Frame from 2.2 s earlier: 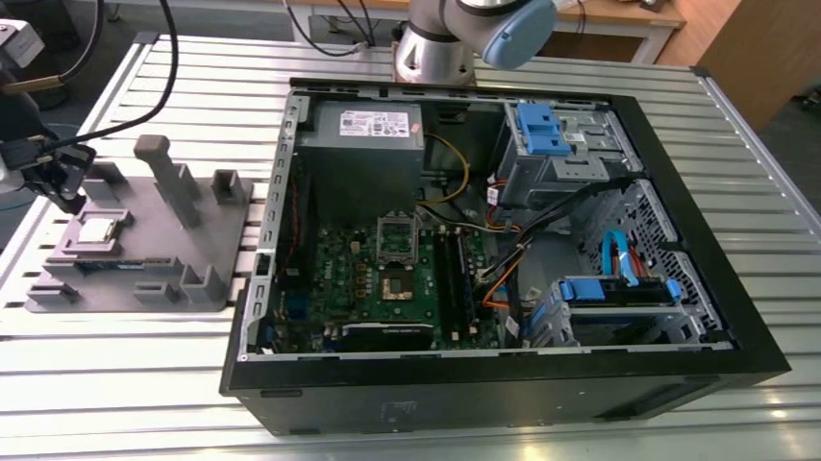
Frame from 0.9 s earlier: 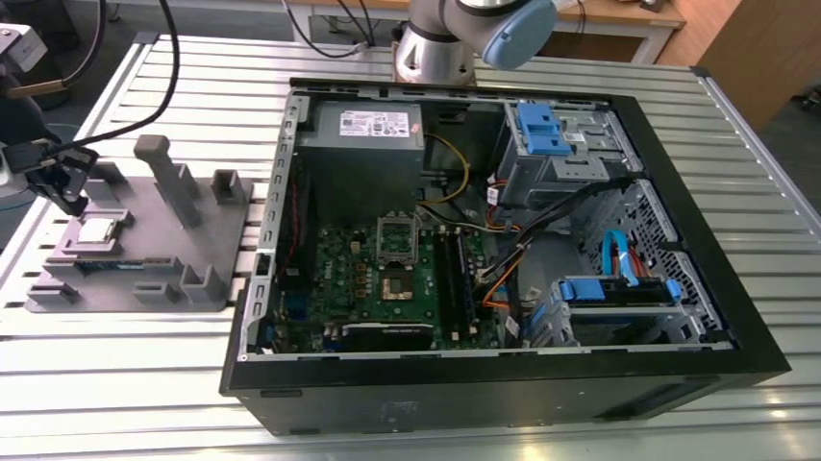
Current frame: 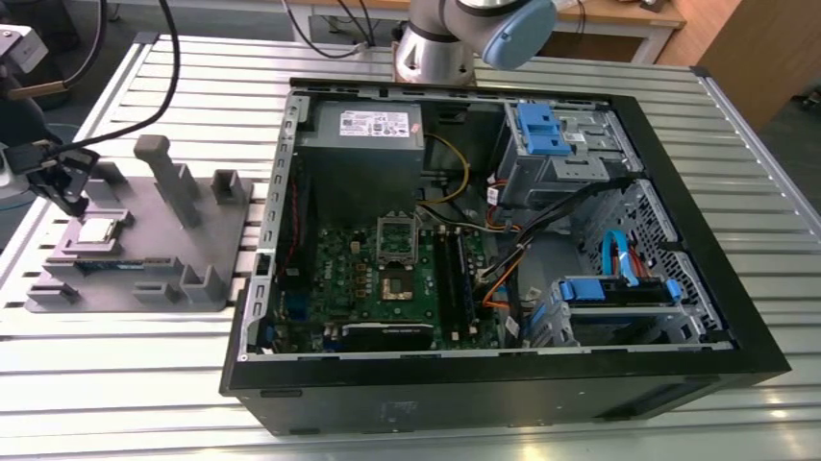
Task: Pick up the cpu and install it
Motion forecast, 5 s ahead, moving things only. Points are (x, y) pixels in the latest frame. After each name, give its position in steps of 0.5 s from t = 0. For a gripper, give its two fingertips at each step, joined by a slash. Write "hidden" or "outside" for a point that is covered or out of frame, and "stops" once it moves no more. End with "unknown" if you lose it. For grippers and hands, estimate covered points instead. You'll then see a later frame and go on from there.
gripper: (85, 221)/(84, 221) (87, 225)/(86, 225) (89, 228)/(89, 228) (91, 230)/(90, 230) (93, 232)/(92, 232) (94, 234)/(94, 233) (95, 235)/(95, 235) (96, 235)/(95, 235) (103, 236)/(88, 235) (110, 236)/(79, 234) (114, 235)/(74, 233)

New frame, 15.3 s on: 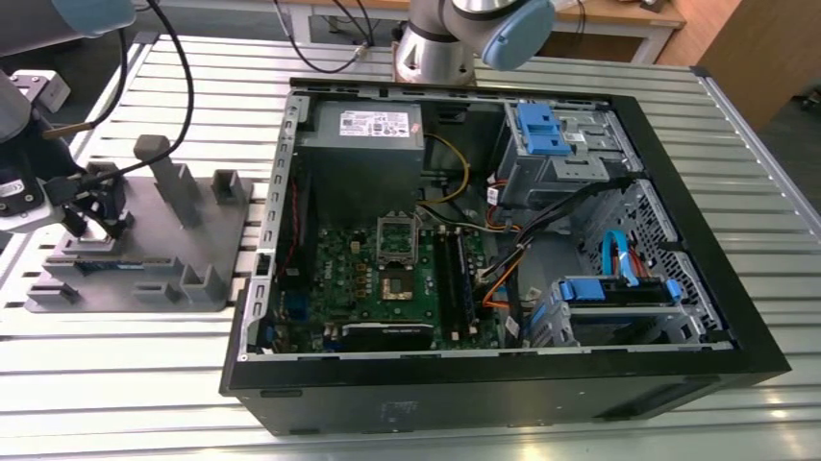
silver square CPU: (96, 229) (95, 227) (94, 224) (93, 222) (92, 220) (92, 220) (91, 220) (90, 220) (90, 220) (85, 215) (81, 210)
gripper: (120, 243)/(89, 242) (119, 242)/(89, 241) (118, 241)/(88, 241) (117, 232)/(87, 231) (116, 230)/(86, 230) (116, 230)/(85, 230) (115, 234)/(84, 233) (114, 234)/(84, 233) (113, 232)/(83, 232) (110, 228)/(79, 227) (105, 221)/(73, 221)

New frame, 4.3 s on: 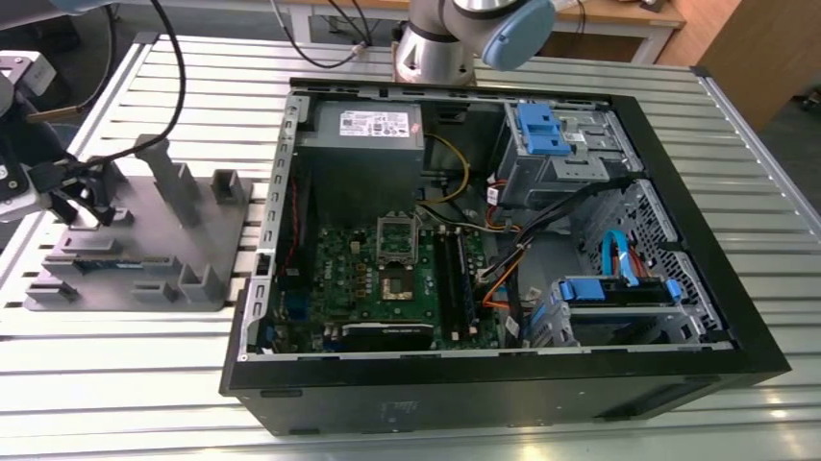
silver square CPU: (87, 218) (83, 212) (76, 205) (68, 196) (59, 188) (54, 182) (54, 182) (52, 180) (50, 177) (47, 173) (43, 170)
gripper: (112, 230)/(81, 229) (107, 224)/(75, 224) (102, 217)/(69, 216) (95, 208)/(62, 208) (88, 200)/(55, 199) (84, 194)/(50, 194) (84, 194)/(49, 193) (83, 192)/(48, 192) (80, 189)/(45, 188) (77, 185)/(42, 185) (74, 182)/(39, 181)

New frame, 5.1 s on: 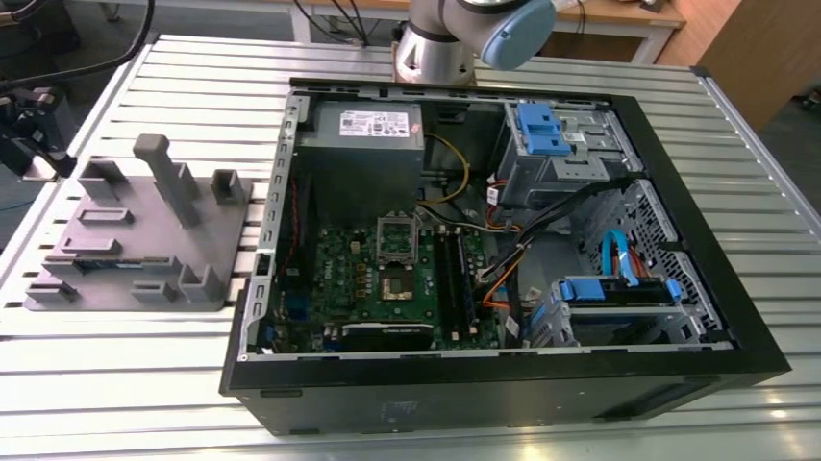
silver square CPU: (42, 169) (40, 167) (38, 165) (36, 162) (33, 160) (31, 158) (28, 155) (27, 154) (27, 154) (24, 151) (21, 147)
gripper: (74, 181)/(38, 180) (71, 177)/(35, 177) (71, 177)/(35, 177) (71, 177)/(35, 176) (68, 174)/(32, 173) (65, 169)/(28, 168) (63, 167)/(26, 166) (63, 166)/(26, 166) (63, 166)/(26, 166) (61, 164)/(24, 163) (57, 159)/(20, 159)

